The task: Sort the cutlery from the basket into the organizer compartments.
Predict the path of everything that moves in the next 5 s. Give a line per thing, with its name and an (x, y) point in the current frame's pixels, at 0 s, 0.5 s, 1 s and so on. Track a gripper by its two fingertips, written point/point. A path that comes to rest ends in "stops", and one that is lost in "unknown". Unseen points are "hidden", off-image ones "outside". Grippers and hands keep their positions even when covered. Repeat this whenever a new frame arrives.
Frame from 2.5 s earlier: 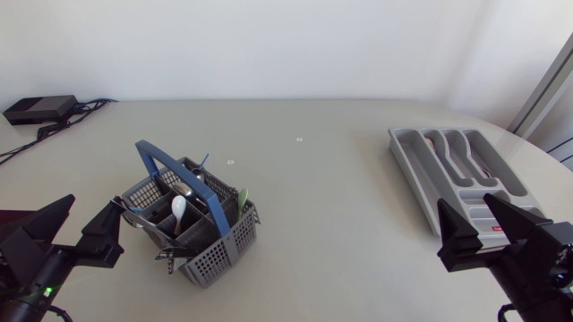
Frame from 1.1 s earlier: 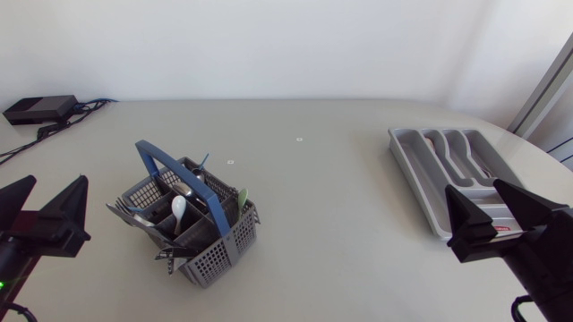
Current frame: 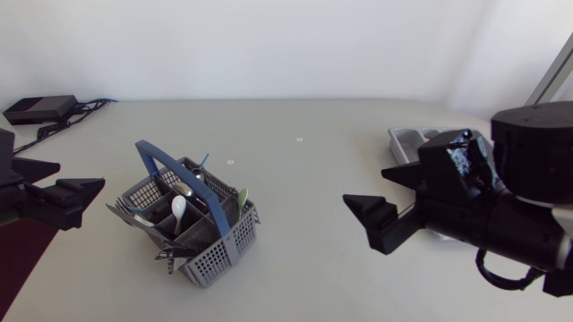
gray cutlery basket with blue handle: (192, 220) (191, 220) (191, 220) (193, 219) (217, 207) (238, 197) (239, 197) (248, 196) (267, 186) stops
blue plastic utensil: (147, 216) (147, 216) (146, 216) (149, 215) (177, 208) (202, 202) (203, 202) (214, 203) (240, 199) (239, 196) (237, 195)
metal table knife: (161, 236) (161, 236) (161, 236) (164, 235) (199, 221) (231, 208) (232, 208) (248, 207) (285, 191) (283, 189) (282, 188)
metal fork: (145, 227) (145, 227) (144, 227) (148, 226) (186, 216) (221, 207) (222, 207) (235, 206) (267, 197) (265, 194) (264, 193)
robot's left gripper: (64, 173)/(111, 190) (79, 173)/(112, 189) (79, 172)/(112, 189) (80, 171)/(113, 189) (85, 174)/(116, 191) (118, 178)/(144, 195) (163, 189)/(174, 197) (189, 191)/(196, 199) (210, 198)/(216, 207) (209, 193)/(216, 201) (190, 181)/(200, 191)
robot's right gripper: (341, 201)/(383, 175) (263, 232)/(296, 192) (209, 235)/(237, 200) (210, 227)/(218, 215) (262, 197)/(265, 190) (285, 193)/(299, 163) (299, 219)/(304, 208) (295, 222)/(296, 220) (320, 197)/(321, 196) (319, 197)/(320, 196) (324, 195)/(335, 183)

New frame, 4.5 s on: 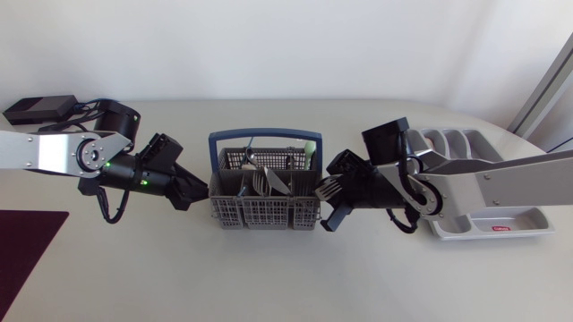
blue plastic utensil: (239, 196) (237, 195) (237, 195) (237, 195) (237, 195) (237, 195) (233, 192) (225, 178) (216, 160) (214, 154) (218, 157)
robot's left gripper: (209, 192)/(215, 201) (186, 178)/(197, 190) (190, 176)/(205, 204) (226, 186)/(239, 216) (236, 187)/(245, 207) (243, 191)/(248, 200) (246, 188)/(246, 188) (226, 167)/(226, 167) (199, 119)/(200, 119) (217, 133)/(217, 133) (212, 121)/(212, 121)
robot's right gripper: (318, 197)/(320, 196) (326, 195)/(339, 180) (341, 209)/(364, 181) (332, 226)/(356, 188) (315, 241)/(337, 198) (310, 240)/(332, 198) (306, 241)/(328, 199) (299, 240)/(321, 197) (286, 230)/(310, 185) (238, 216)/(266, 166) (221, 200)/(238, 174)

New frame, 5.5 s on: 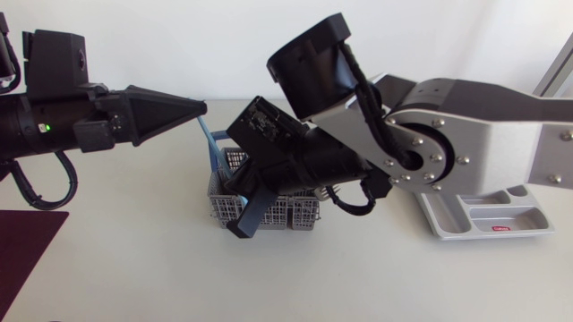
blue plastic utensil: (222, 160) (219, 162) (336, 138) (428, 124) (427, 148) (425, 171) (424, 191) stops
robot's left gripper: (209, 116)/(209, 116) (176, 78)/(183, 78) (178, 99)/(199, 108) (221, 142)/(247, 178) (230, 168)/(252, 209) (234, 161)/(255, 203) (246, 161)/(263, 203) (263, 149)/(277, 192) (276, 173)/(282, 202) (273, 187)/(275, 200) (276, 190)/(277, 195)
robot's right gripper: (224, 190)/(226, 187) (234, 197)/(235, 195) (316, 183)/(317, 182) (437, 153)/(437, 152) (448, 180)/(448, 180) (434, 198)/(435, 197) (422, 195)/(440, 192) (421, 199)/(451, 191) (417, 204)/(448, 192) (408, 209)/(438, 195) (406, 211)/(436, 196)

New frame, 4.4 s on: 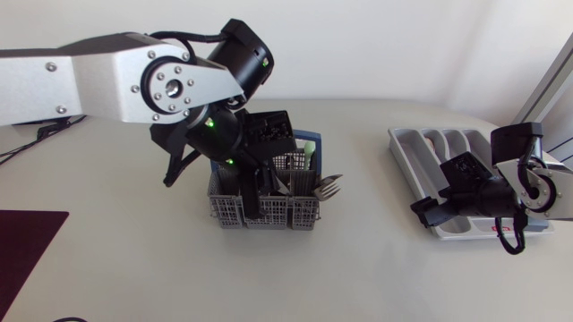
metal table knife: (282, 188) (280, 188) (279, 188) (278, 176) (279, 163) (274, 151) (281, 143) (284, 149) (280, 150) (277, 149) (275, 155)
robot's left gripper: (274, 182)/(276, 197) (275, 189)/(276, 196) (278, 194)/(278, 195) (273, 177)/(273, 177) (276, 162)/(276, 162) (268, 149)/(268, 149) (272, 135)/(272, 135) (280, 141)/(280, 141) (277, 142)/(277, 142) (274, 140)/(274, 140) (270, 115)/(275, 138)
robot's right gripper: (409, 210)/(439, 196) (407, 211)/(437, 196) (405, 215)/(434, 199) (396, 223)/(424, 205) (388, 224)/(416, 203) (383, 217)/(414, 187) (353, 223)/(384, 177) (306, 207)/(333, 166) (277, 189)/(293, 167) (273, 175)/(275, 173) (274, 180)/(275, 179)

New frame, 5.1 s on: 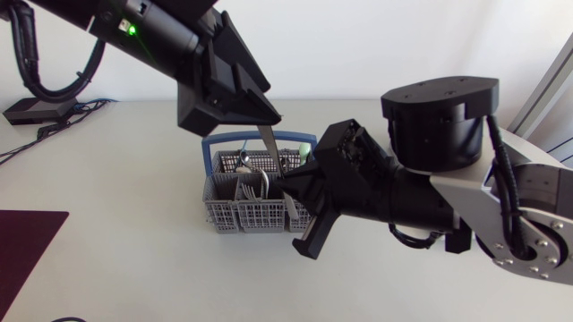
metal table knife: (275, 157) (331, 155) (453, 140) (494, 143) (510, 131) (506, 145) (497, 156) (491, 166) (491, 167) hidden hidden
robot's left gripper: (269, 99)/(278, 134) (230, 15)/(258, 52) (255, 97)/(276, 146) (269, 135)/(284, 187) (264, 149)/(277, 200) (254, 137)/(268, 189) (235, 140)/(250, 193) (204, 147)/(220, 201) (206, 171)/(216, 224) (215, 171)/(224, 220) (230, 190)/(237, 233)
robot's right gripper: (275, 183)/(276, 182) (323, 192)/(323, 190) (435, 168)/(435, 168) (484, 161)/(485, 160) (505, 145)/(505, 145) (502, 158)/(502, 158) (490, 165)/(497, 164) (479, 165)/(499, 162) (431, 155)/(457, 143) (352, 177)/(378, 151) (296, 208)/(318, 177)

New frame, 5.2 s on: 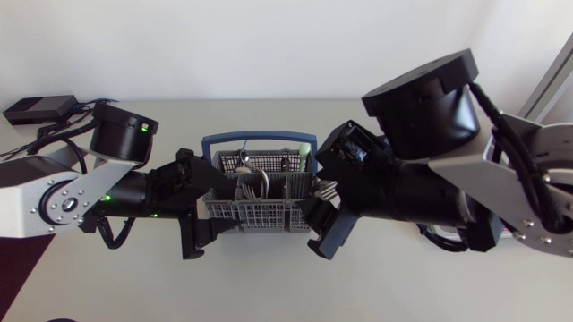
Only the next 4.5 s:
metal fork: (257, 202) (260, 198) (263, 193) (266, 178) (267, 166) (264, 148) (252, 133) (262, 168) (291, 213) (304, 218)
robot's left gripper: (237, 194)/(243, 232) (254, 191)/(256, 210) (258, 202)/(258, 203) (267, 175)/(267, 175) (269, 166)/(269, 166) (264, 149)/(264, 149) (238, 104)/(238, 104) (248, 182)/(248, 182) (278, 226)/(278, 226) (298, 225)/(298, 225)
robot's right gripper: (296, 208)/(319, 178) (300, 216)/(321, 186) (302, 221)/(323, 191) (305, 223)/(326, 192) (306, 230)/(327, 198) (307, 232)/(327, 199) (313, 224)/(335, 190) (316, 215)/(339, 176) (307, 244)/(323, 206) (304, 239)/(312, 218)

